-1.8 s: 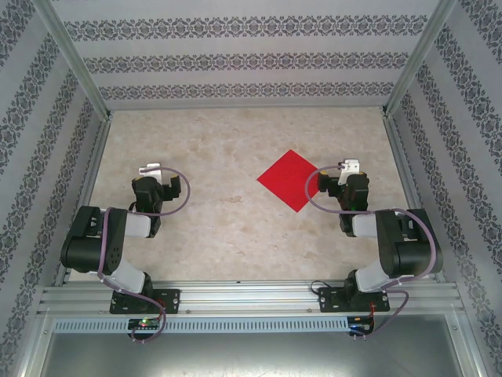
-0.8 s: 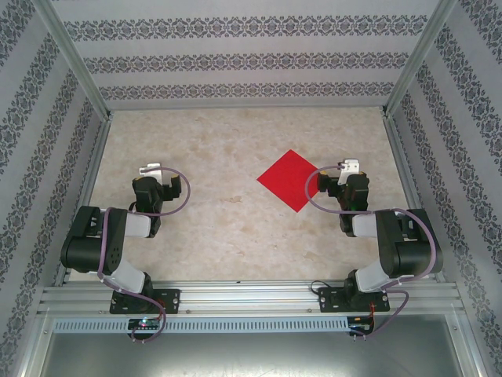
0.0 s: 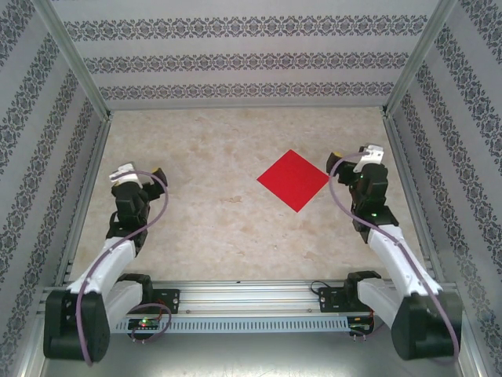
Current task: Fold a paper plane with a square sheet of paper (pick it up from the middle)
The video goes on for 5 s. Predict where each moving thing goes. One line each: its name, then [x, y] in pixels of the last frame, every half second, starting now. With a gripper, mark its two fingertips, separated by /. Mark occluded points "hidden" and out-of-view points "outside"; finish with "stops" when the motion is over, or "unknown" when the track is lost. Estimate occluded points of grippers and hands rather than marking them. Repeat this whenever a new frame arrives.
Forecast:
red square paper sheet: [293, 180] [293, 180] [293, 180] [292, 180] [290, 182] [285, 186] [282, 189] [281, 197] [279, 202] [277, 201] [273, 200]
robot's left gripper: [128, 179]/[155, 170] [144, 190]/[165, 175] [169, 191]/[188, 178] [167, 192]/[186, 179] [160, 197]/[179, 184] [160, 198]/[179, 184] [163, 202]/[180, 187] [171, 204]/[187, 189] [182, 210]/[199, 197] [196, 208]/[215, 199] [191, 204]/[213, 196]
robot's right gripper: [336, 154]/[364, 160] [301, 175]/[321, 186] [271, 173]/[293, 183] [277, 178]/[300, 188] [265, 192]/[285, 205] [252, 185]/[275, 197] [267, 177]/[289, 187] [266, 192]/[287, 207] [257, 187]/[280, 201] [269, 197]/[294, 203] [257, 212]/[281, 209]

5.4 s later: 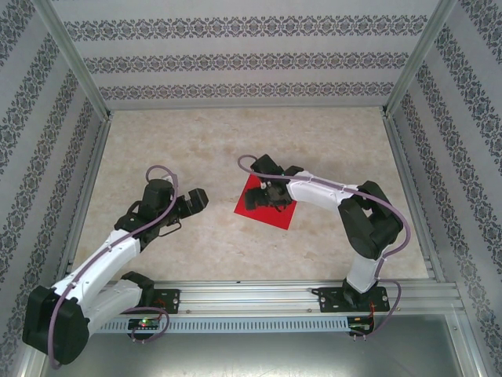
red square paper sheet: [268, 200] [268, 200] [267, 203] [266, 207] [266, 209] [266, 208] [265, 208] [264, 208] [253, 202] [234, 190] [246, 196]
robot's left gripper: [181, 205]/[204, 197] [172, 206]/[197, 197] [173, 207]/[197, 198] [195, 208]/[219, 201] [198, 204]/[221, 197] [197, 203]/[220, 197] stops
robot's right gripper: [251, 205]/[275, 201] [228, 201]/[249, 202] [233, 223]/[253, 218] [252, 196]/[278, 193] [254, 208]/[279, 202] [253, 207]/[278, 203] [252, 207]/[277, 204] [253, 206]/[272, 204] [249, 200]/[259, 202] [232, 182]/[239, 188] [248, 188]/[254, 195]

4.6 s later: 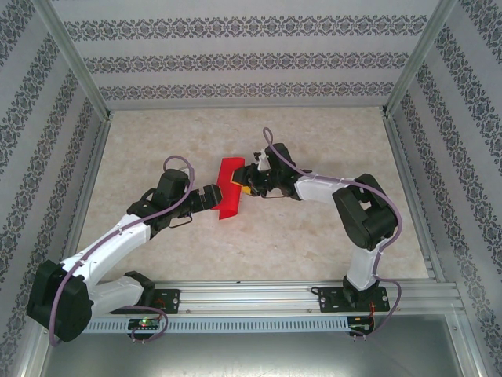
red square paper sheet: [230, 187] [249, 198] [254, 202] [246, 203] stops
robot's left gripper: [194, 200]/[218, 194] [195, 200]/[219, 194] [199, 203]/[223, 196] [201, 202]/[225, 196] [201, 201]/[225, 195] [201, 201]/[224, 195] [202, 201]/[224, 195] [202, 201]/[224, 195] [202, 200]/[223, 195] [202, 200]/[223, 195] [203, 209]/[211, 206]
robot's right gripper: [232, 180]/[238, 186] [252, 191]/[258, 198] [258, 199]/[266, 205] [243, 197]/[251, 202] [243, 196]/[255, 201] [250, 202]/[266, 206] stops

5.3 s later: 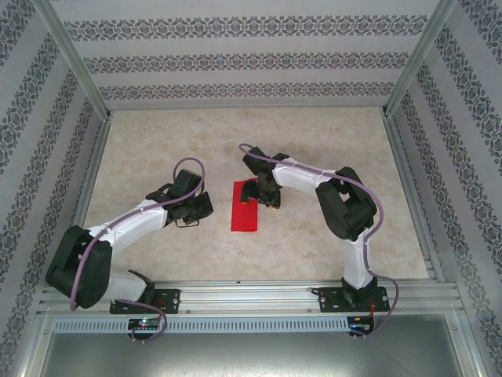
robot's left gripper: [209, 210]/[210, 210] [216, 208]/[216, 208] [226, 203]/[227, 203] [231, 201]/[232, 201] [237, 202]/[237, 202] stops
robot's right gripper: [248, 202]/[269, 206] [248, 202]/[269, 206] [248, 202]/[269, 206] [248, 202]/[269, 206] [248, 203]/[269, 206] [249, 203]/[269, 206] [247, 201]/[269, 206] [251, 189]/[255, 191] [248, 199]/[249, 199] [254, 205]/[254, 205] [255, 205]/[256, 205]

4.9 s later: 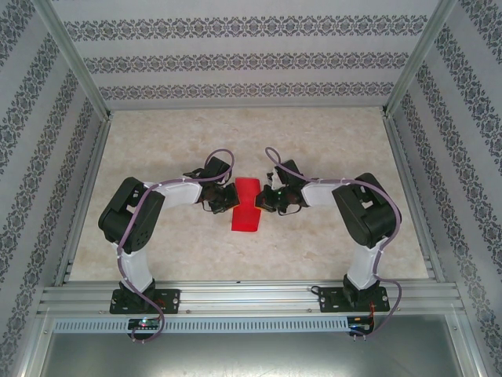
robot's right gripper: [255, 205]/[256, 205] [253, 214]/[253, 215] [252, 213]/[253, 213] [253, 224]/[253, 224] [254, 231]/[254, 231] [253, 210]/[253, 211] [253, 208]/[254, 208] [255, 199]/[256, 199] [257, 200]/[257, 200] [255, 193]/[255, 193] [255, 185]/[255, 185]

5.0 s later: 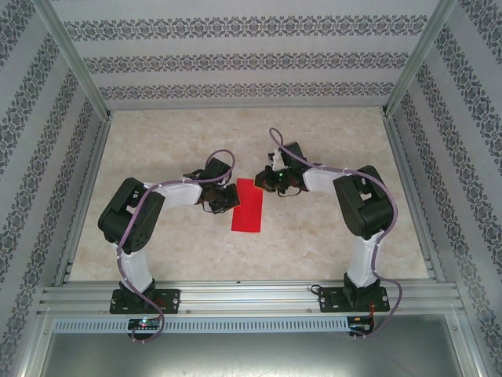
robot's right gripper: [255, 184]/[255, 184] [256, 188]/[257, 188] [257, 177]/[257, 177] [258, 185]/[259, 185] [257, 180]/[258, 180] [259, 184]/[259, 184] [257, 192]/[257, 192] [255, 212]/[256, 213] [252, 224]/[253, 225] [254, 227]/[255, 228] [255, 231]/[256, 231]

